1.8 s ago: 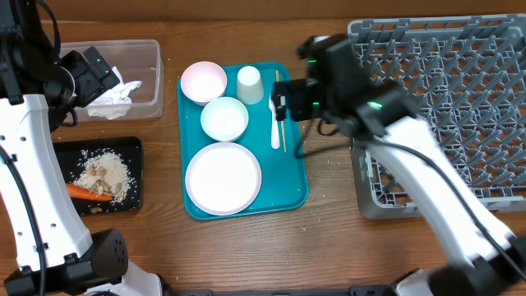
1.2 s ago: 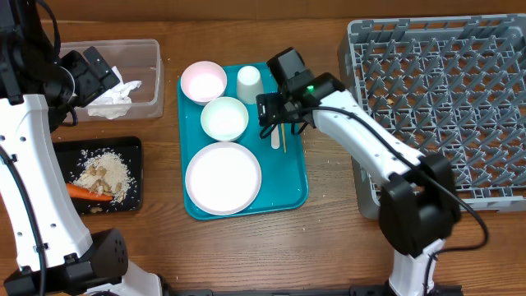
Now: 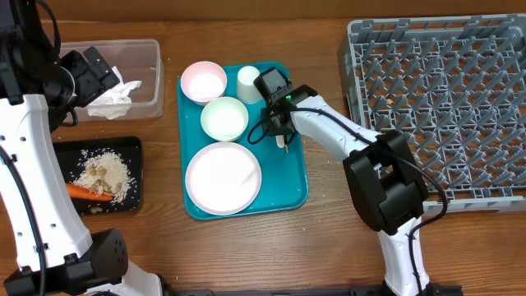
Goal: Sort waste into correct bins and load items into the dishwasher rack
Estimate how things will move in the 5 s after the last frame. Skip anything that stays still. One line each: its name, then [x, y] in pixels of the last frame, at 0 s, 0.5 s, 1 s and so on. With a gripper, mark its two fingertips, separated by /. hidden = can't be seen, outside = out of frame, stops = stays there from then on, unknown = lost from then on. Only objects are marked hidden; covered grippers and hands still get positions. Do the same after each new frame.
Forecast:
white plastic fork: [276, 120] [276, 127] [275, 128] [277, 127] [294, 116] [333, 86] [386, 64] hidden hidden hidden hidden
wooden chopstick: [279, 113] [279, 118] [276, 121] [277, 121] [293, 112] [332, 79] [385, 53] [368, 91] stops
pale pink plate: [224, 178] [224, 178] [224, 178] [224, 178] [224, 178] [224, 178] [224, 178] [224, 178] [224, 178] [224, 178] [238, 168]
robot's right gripper: [275, 126]/[283, 125] [279, 131]/[282, 130] [273, 135]/[281, 133] [278, 135]/[279, 135] [288, 122]/[289, 122] [332, 93]/[333, 93] [384, 73]/[385, 73] [378, 75]/[389, 76] [274, 104]/[304, 100] [249, 167]/[263, 163] [262, 176]/[262, 176]

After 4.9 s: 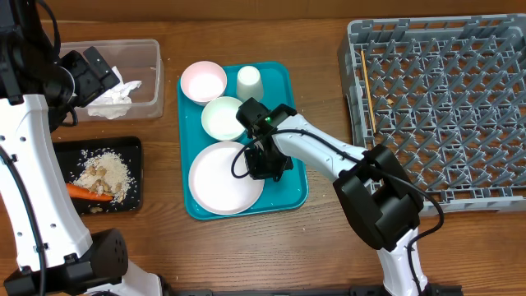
wooden chopstick: [368, 91] [368, 91] [368, 91] [368, 91] [368, 94] [367, 106] [367, 116] [367, 110] [367, 105] [367, 99] [368, 95]
pale pink plate: [226, 178] [288, 131] [350, 89] [414, 65] [462, 48] [445, 59] [434, 67] [436, 63] [439, 60] [441, 57] [442, 57]
robot's right gripper: [262, 177]/[264, 177] [283, 170]/[284, 170] [439, 77]/[439, 77] [514, 59]/[515, 59] [488, 49]/[488, 49] [454, 52]/[474, 52] [379, 78]/[404, 76] [350, 119]/[366, 116] [355, 97]/[358, 96] [359, 85]/[369, 86] [357, 120]/[367, 120]

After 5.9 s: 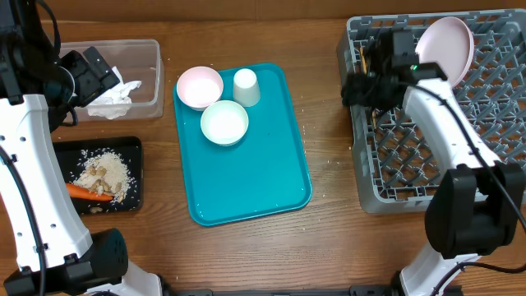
white bowl: [224, 123] [224, 123] [224, 123] [226, 129] [233, 149] [233, 149] [233, 150] [236, 153] [267, 133] [335, 78] [410, 69]
robot's right gripper: [341, 91]/[362, 94] [242, 103]/[270, 102] [218, 139]/[239, 125] [227, 149]/[245, 133] [229, 161]/[249, 145] [209, 169]/[227, 153] [213, 176]/[229, 162] [221, 173]/[225, 170] [222, 165]/[223, 164] [307, 63]/[308, 63] [421, 45]/[421, 45]

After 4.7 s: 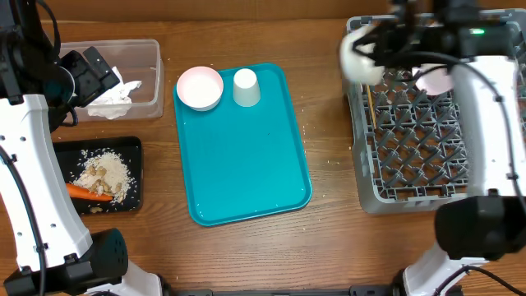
white bowl: [362, 56] [442, 78] [445, 113] [438, 114] [430, 112] [428, 112] [442, 143] stops
robot's right gripper: [355, 48]/[356, 48] [447, 63]/[447, 63] [454, 101]/[454, 101] [443, 109]/[443, 110] [437, 105]/[437, 105] [438, 107]/[438, 109] [480, 118]/[482, 121] [456, 114]/[470, 125] [384, 90]/[398, 98] [226, 68]/[262, 62] [229, 80]/[262, 70]

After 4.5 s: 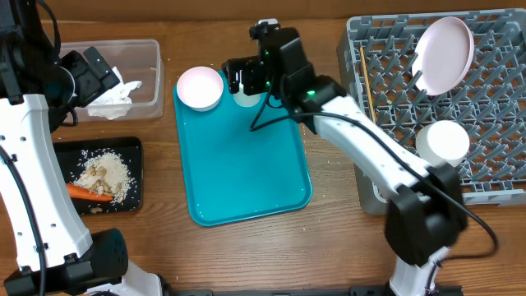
white cup: [246, 87] [246, 87] [246, 86] [272, 64] [341, 46] [416, 79] [491, 112] stops
pink bowl: [200, 88] [200, 88] [200, 88] [200, 88] [200, 88] [200, 88] [200, 88] [200, 88] [200, 88] [200, 88] [210, 97]
robot's right gripper: [226, 68]/[262, 62] [229, 80]/[262, 70] [234, 86]/[258, 78] [242, 80]/[263, 74] [420, 5]/[448, 12] outside [513, 77]/outside [357, 21]/[388, 22] [216, 76]/[235, 73] [211, 95]/[228, 96] [229, 103]/[241, 105]

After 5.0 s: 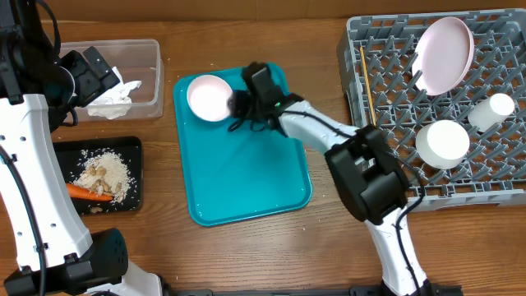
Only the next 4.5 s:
pink bowl: [210, 98] [256, 106] [262, 107] [262, 107] [264, 109] [375, 86] [479, 89] [498, 119] [503, 132] [510, 153]
robot's right gripper: [232, 103]/[244, 105] [279, 62]/[294, 66] [243, 118]/[257, 112] [242, 128]/[255, 121] [247, 116]/[247, 116] [325, 53]/[325, 53] [506, 85]/[506, 85] [515, 114]/[515, 114] [523, 129]/[523, 129] outside

